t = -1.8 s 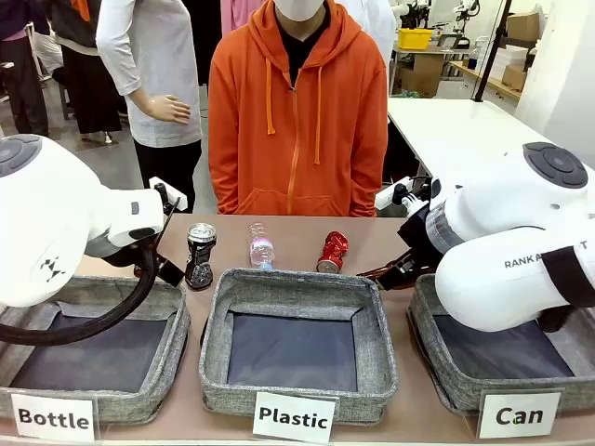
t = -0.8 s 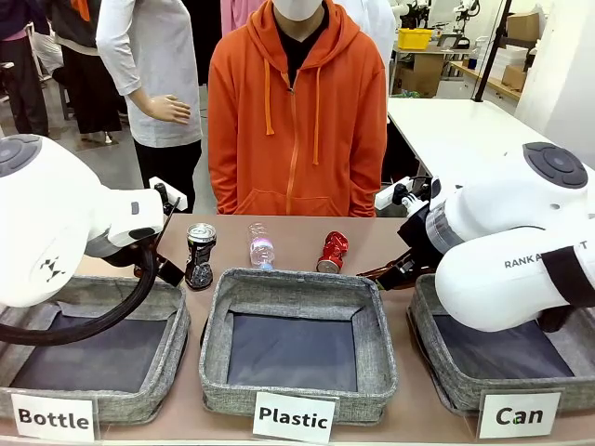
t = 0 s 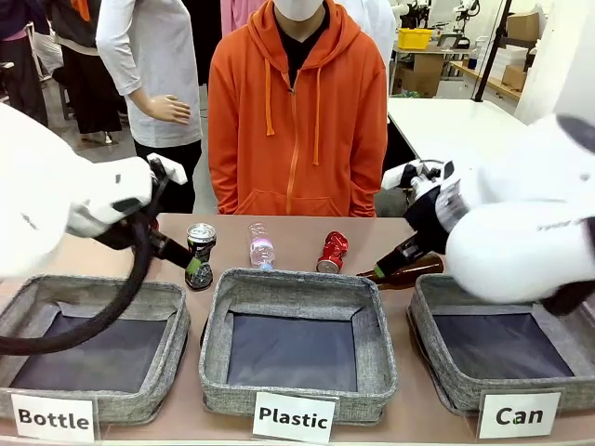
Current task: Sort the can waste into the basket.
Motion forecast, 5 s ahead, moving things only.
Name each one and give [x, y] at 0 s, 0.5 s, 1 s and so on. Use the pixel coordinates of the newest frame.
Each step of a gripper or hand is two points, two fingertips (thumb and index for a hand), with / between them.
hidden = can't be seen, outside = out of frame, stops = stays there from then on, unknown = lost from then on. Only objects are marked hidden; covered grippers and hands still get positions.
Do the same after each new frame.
large clear plastic bottle: hidden [455, 242] [455, 242] [455, 242] [455, 242] [455, 242] [455, 242] [455, 229] [382, 255] [298, 322] [298, 337]
hand on the right: outside outside outside outside outside [375, 185]/[383, 200] [424, 237]/[470, 238] [420, 220]/[464, 217] [368, 229]/[397, 237] [311, 267]/[313, 289] [329, 211]/[328, 223]
robot's left gripper: [193, 270]/[162, 251] [80, 228]/[89, 231] outside outside outside outside [94, 212]/[96, 200] [109, 222]/[110, 204] [134, 209]/[133, 190] [157, 231]/[158, 213] [100, 216]/[111, 199]
robot's right gripper: [410, 254]/[378, 273] [458, 205]/[437, 200] outside outside outside stops

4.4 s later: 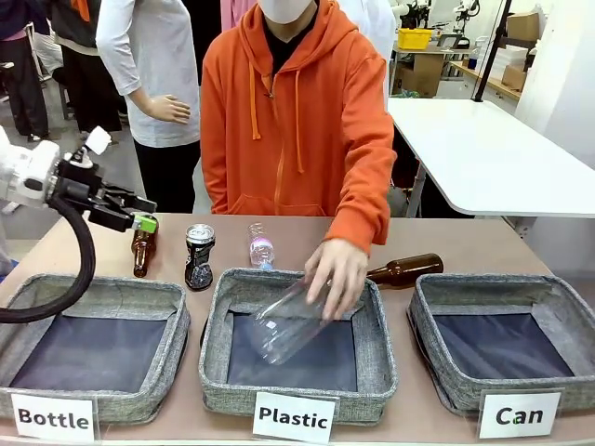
large clear plastic bottle: [297, 319] [298, 334] [298, 347] stops
crushed black can: [200, 256] [200, 256] [200, 256] [200, 256] [200, 256] [200, 256] [199, 255] [178, 228] [102, 202] [52, 204] [120, 211]
hand on the right: [307, 279]/[310, 302] [325, 222]/[325, 236] [340, 177]/[337, 184] outside outside outside outside [330, 187]/[328, 203] [373, 223]/[382, 234] [404, 253]/[420, 265] [370, 232]/[381, 247]
robot's left gripper: [155, 227]/[156, 207] [110, 217]/[120, 200] [148, 239]/[155, 220] [179, 263]/[183, 241] [193, 275]/[195, 252] [210, 273]/[211, 262] [214, 267]/[215, 264] [209, 251]/[209, 249] [141, 203]/[141, 203] [83, 239]/[83, 239] [103, 228]/[103, 228]

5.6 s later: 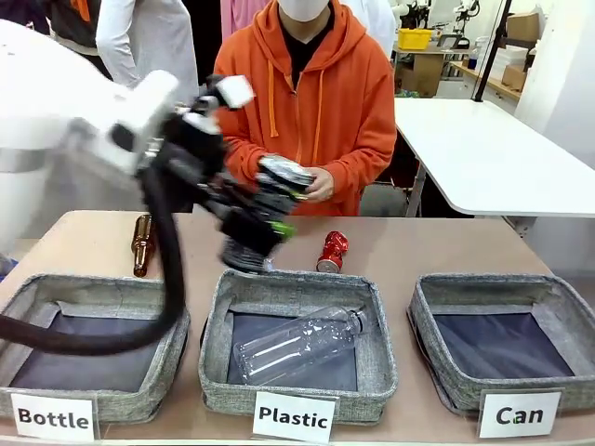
crushed black can: [265, 214] [477, 232] [492, 253] [506, 272] [522, 274] [499, 315] [489, 324] stops
brown glass bottle: hidden [221, 182] [135, 230] [88, 314] [101, 344] [123, 354] stops
hand on the left: outside [239, 168]/[237, 198] [153, 211]/[131, 225] [118, 291]/[75, 304] [125, 282]/[99, 298] outside outside [234, 160]/[230, 168] [219, 171]/[213, 182] [187, 192]/[171, 204] [165, 233]/[136, 237]
hand on the right: [299, 180]/[299, 195] outside [302, 184]/[305, 193] [303, 186]/[304, 198] [299, 187]/[298, 198] [295, 193]/[302, 203] outside outside outside outside outside
robot's left gripper: [304, 243]/[304, 243] [507, 250]/[507, 250] [494, 285]/[494, 285] [510, 295]/[510, 295] [534, 307]/[522, 273] [533, 304]/[519, 268] [499, 307]/[484, 267] [429, 258]/[404, 237] [306, 189]/[287, 198] [103, 182]/[110, 199] [9, 241]/[13, 273]
robot's right gripper: outside outside outside outside outside outside outside outside [529, 261]/[546, 222] [498, 264]/[508, 226] [464, 240]/[472, 203]

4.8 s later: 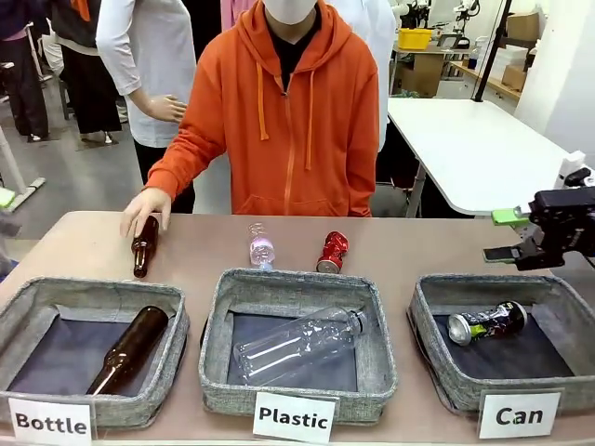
brown glass bottle: [144, 244] [150, 241] [142, 236] [100, 307] [91, 333] [87, 343] stops
hand on the left: [165, 230]/[137, 236] [165, 239]/[134, 239] [161, 231]/[125, 240] [125, 288]/[79, 299] [117, 302]/[84, 316] outside outside outside outside outside [262, 203]/[254, 213]
robot's left gripper: [11, 211]/[19, 239] [35, 242]/[40, 276] [31, 247]/[35, 280] [8, 238]/[10, 271] outside outside [30, 216]/[13, 251] [137, 189]/[113, 222] [73, 180]/[94, 227] [86, 179]/[103, 225] [84, 180]/[101, 227]
robot's right gripper: [482, 254]/[489, 216] [444, 237]/[452, 202] [447, 235]/[455, 200] [447, 235]/[455, 200] [447, 235]/[456, 200] [447, 235]/[456, 200] [443, 234]/[452, 199] [431, 237]/[441, 203] [428, 237]/[438, 203] [428, 236]/[438, 202] [398, 204]/[376, 180]

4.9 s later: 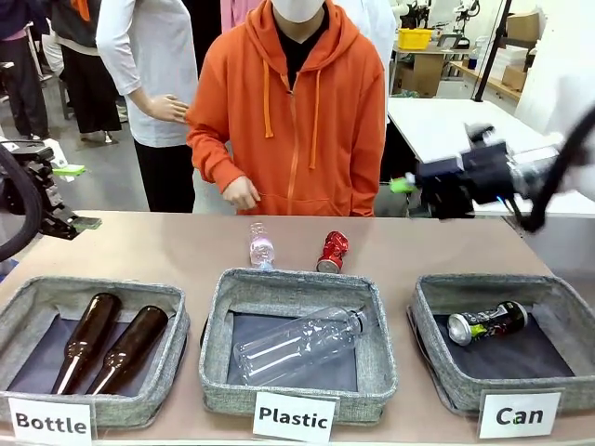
small plastic bottle with blue cap: [261, 248] [263, 245] [271, 230] [288, 257] [280, 315] stops
hand on the left: [259, 199]/[253, 207] [273, 218]/[260, 230] [283, 221]/[275, 229] [293, 246]/[276, 261] [301, 319]/[287, 328] [281, 252]/[270, 259] [264, 198]/[257, 204] outside outside outside outside
robot's left gripper: [82, 176]/[99, 223] [88, 189]/[102, 235] stops
robot's right gripper: [408, 217]/[394, 191] [379, 209]/[344, 199] [385, 218]/[349, 206] [384, 228]/[346, 210] [471, 256]/[446, 221] [501, 283]/[490, 246] [448, 242]/[423, 211] [391, 230]/[350, 217] [361, 240]/[320, 235] [350, 246]/[312, 239] [351, 263]/[315, 256]

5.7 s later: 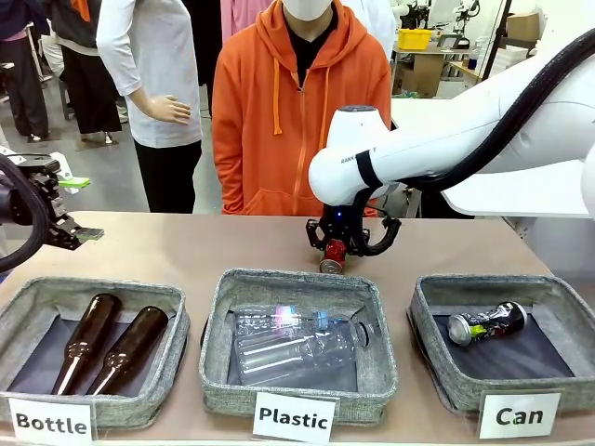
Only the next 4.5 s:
crushed red can: [335, 254] [338, 253] [353, 222] [400, 230] [481, 283] [529, 303] [531, 301] [537, 355] stops
robot's right gripper: [336, 265]/[327, 263] [338, 267]/[328, 264] [345, 240]/[335, 238] [387, 242]/[378, 242] [499, 305]/[501, 312] [530, 310]/[534, 321] [528, 298]/[540, 331] [525, 298]/[537, 335] [488, 277]/[483, 287] [481, 224]/[487, 187]

